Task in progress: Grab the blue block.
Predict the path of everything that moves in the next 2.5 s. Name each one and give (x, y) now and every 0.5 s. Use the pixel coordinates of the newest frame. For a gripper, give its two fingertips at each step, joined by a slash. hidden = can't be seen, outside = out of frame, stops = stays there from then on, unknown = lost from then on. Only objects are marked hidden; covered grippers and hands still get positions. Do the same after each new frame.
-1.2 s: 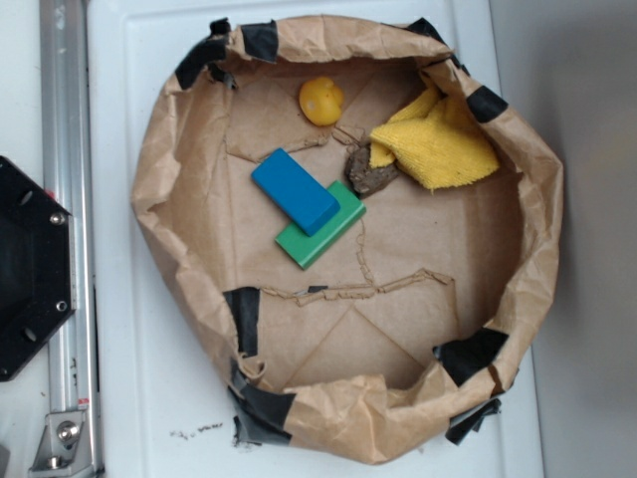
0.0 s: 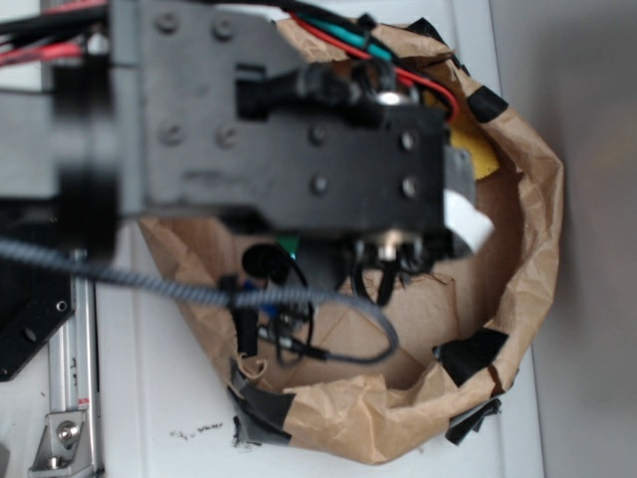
black robot gripper: (373, 144)/(314, 214) (335, 137)/(279, 202) (297, 129)/(244, 189) (314, 174)/(274, 219) (316, 182)/(282, 220) (314, 182)/(281, 219)

